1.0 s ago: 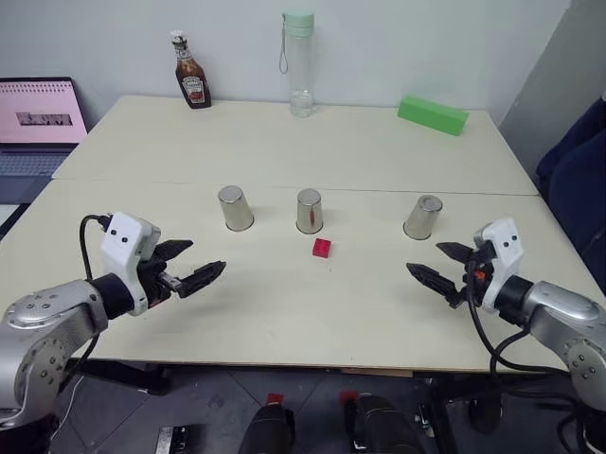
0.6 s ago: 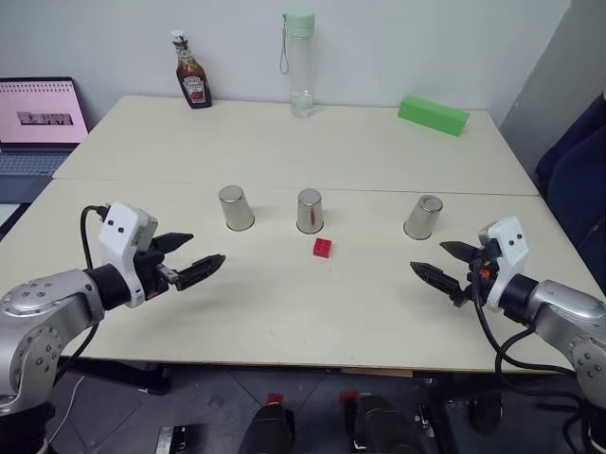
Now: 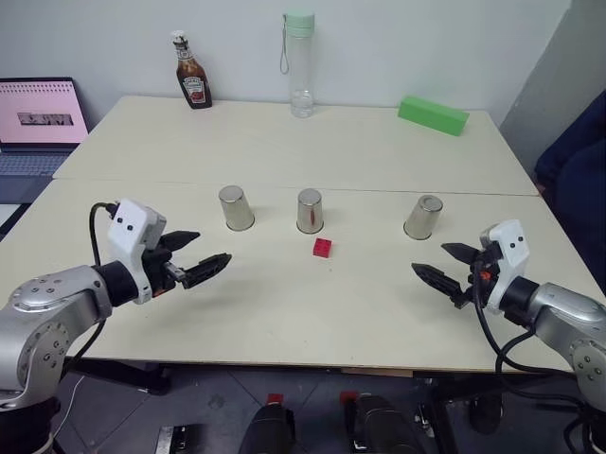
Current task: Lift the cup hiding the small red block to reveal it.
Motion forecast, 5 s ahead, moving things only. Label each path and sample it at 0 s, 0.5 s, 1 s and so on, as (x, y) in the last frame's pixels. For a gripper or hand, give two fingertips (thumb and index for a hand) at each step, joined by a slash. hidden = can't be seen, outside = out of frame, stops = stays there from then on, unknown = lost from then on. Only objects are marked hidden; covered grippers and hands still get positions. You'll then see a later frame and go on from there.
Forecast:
steel cup: (310, 211) (310, 211) (310, 211) (310, 211) (320, 241) hidden hidden hidden (423, 219) stops
steel cup: (422, 218) (422, 218) (422, 218) (422, 218) (422, 218) (369, 215) (320, 210) (324, 212) stops
left gripper: (201, 234)/(232, 255) (203, 236)/(234, 256) (199, 235)/(230, 255) (196, 235)/(226, 255) (194, 230)/(224, 251) (194, 229)/(224, 250) (193, 227)/(224, 249) (212, 230)/(240, 254) (227, 226)/(255, 253) (312, 231)/(328, 273) (322, 231)/(337, 272)
right gripper: (441, 245)/(411, 264) (442, 244)/(412, 263) (442, 244)/(412, 262) (442, 243)/(412, 261) (441, 242)/(411, 260) (441, 243)/(410, 261) (440, 245)/(410, 261) (443, 247)/(412, 262) (444, 250)/(413, 266) (452, 222)/(415, 228) (439, 212)/(403, 215)
hand on the left: outside outside outside outside (593, 205)/(591, 214) (450, 205)/(436, 215) (331, 203)/(306, 216) (368, 190)/(337, 215) (472, 149)/(473, 166) outside outside
hand on the right: outside outside outside (349, 186)/(308, 174) (336, 248)/(304, 248) (382, 222)/(351, 219) (434, 201)/(406, 197) (435, 197)/(408, 194) outside outside outside

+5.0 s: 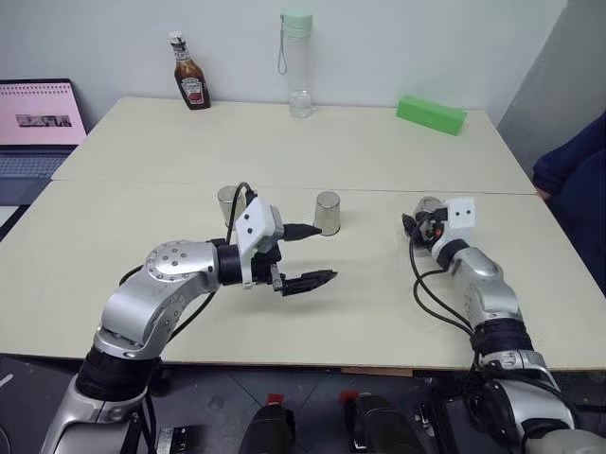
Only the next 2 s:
steel cup: (423, 219) (435, 229) (447, 239) (451, 244) (448, 244)
left gripper: (322, 231)/(337, 272) (324, 230)/(339, 272) (326, 229)/(341, 271) (314, 229)/(332, 268) (297, 229)/(316, 267)
right gripper: (439, 212)/(403, 215) (450, 221)/(413, 223) (461, 231)/(423, 231) (462, 244)/(423, 248) (455, 258)/(418, 270)

